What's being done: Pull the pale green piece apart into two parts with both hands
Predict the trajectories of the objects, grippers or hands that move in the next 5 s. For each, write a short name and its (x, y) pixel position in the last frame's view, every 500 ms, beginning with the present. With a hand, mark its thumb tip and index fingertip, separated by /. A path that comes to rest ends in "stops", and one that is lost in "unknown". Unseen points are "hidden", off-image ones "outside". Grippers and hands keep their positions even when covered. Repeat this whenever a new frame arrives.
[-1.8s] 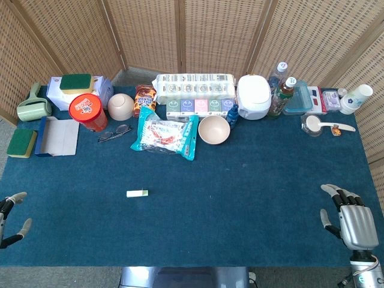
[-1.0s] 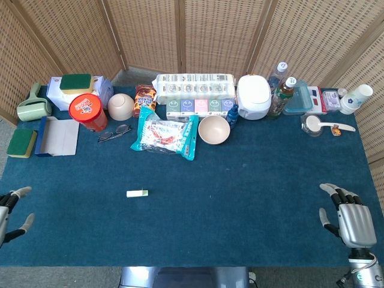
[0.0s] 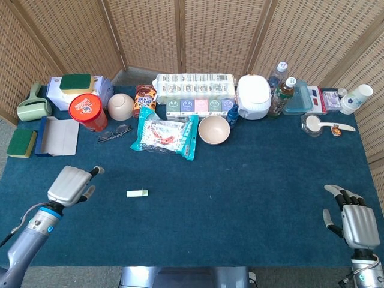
pale green sticky note pad: (137, 193) (137, 193) (137, 193) (137, 193) (137, 193) (137, 193) (137, 194) (139, 191) (128, 175) stops
pale green sticky note strip: (137, 193) (137, 193) (137, 193) (137, 193) (137, 193) (137, 193) (137, 194) (139, 191) (128, 175) stops
left robot hand: (94, 187)/(103, 172) (104, 193)/(110, 181) (112, 197)/(116, 185) (120, 197)/(124, 187) (126, 198)/(129, 189) (128, 198)/(131, 189) (128, 198)/(131, 190) (130, 195)/(133, 187) (118, 178)/(121, 170) (116, 177)/(120, 169) (119, 175)/(123, 167)
right robot hand: (325, 210)/(325, 186) (326, 210)/(325, 186) (326, 209)/(326, 186) (329, 211)/(329, 187) (332, 211)/(332, 187) (333, 212)/(334, 188) (334, 212)/(335, 188) (335, 213)/(336, 188) (322, 210)/(323, 185) (289, 205)/(288, 178) (258, 198)/(255, 172)

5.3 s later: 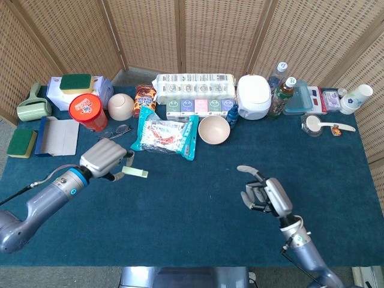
pale green sticky note pad: (135, 172) (145, 172) (157, 180) (168, 185) (174, 188) (176, 189) (179, 191) stops
pale green sticky note strip: (135, 172) (145, 172) (157, 180) (168, 185) (174, 188) (176, 189) (179, 191) stops
left robot hand: (124, 173)/(128, 166) (133, 173)/(137, 166) (145, 179)/(150, 173) (157, 184)/(162, 178) (163, 186)/(168, 181) (165, 188)/(170, 182) (168, 189)/(173, 183) stops
right robot hand: (242, 193)/(238, 168) (227, 188)/(221, 172) (218, 190)/(212, 174) (206, 195)/(198, 180) (195, 200)/(187, 186) (192, 201)/(183, 188) (191, 200)/(183, 186) (192, 199)/(184, 187) (193, 198)/(187, 188) (194, 197)/(188, 189) (194, 196)/(190, 192)

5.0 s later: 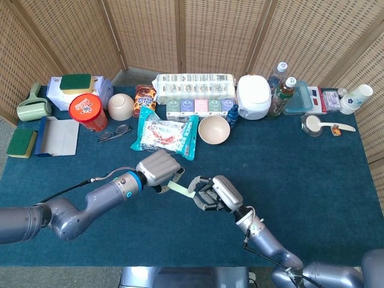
pale green sticky note pad: (180, 189) (181, 190) (179, 189) (178, 188) (172, 186) (158, 182) (141, 175) (140, 172) (149, 169) stops
pale green sticky note strip: (181, 190) (181, 190) (181, 189) (182, 189) (191, 188) (210, 185) (229, 183) (230, 187) stops
left robot hand: (169, 187)/(174, 182) (170, 188)/(175, 182) (168, 188)/(174, 182) (167, 187)/(172, 181) (161, 186)/(166, 179) (147, 182)/(152, 175) (131, 176)/(135, 169) (127, 175)/(133, 164) (121, 175)/(135, 150) (74, 185)/(81, 156) (25, 209)/(25, 180)
right robot hand: (194, 196)/(190, 192) (193, 196)/(189, 193) (192, 195)/(190, 193) (194, 193)/(193, 191) (200, 190)/(199, 187) (212, 185)/(210, 181) (229, 183)/(226, 169) (241, 186)/(238, 155) (249, 183)/(246, 152) (264, 180)/(261, 151) (291, 185)/(289, 158)

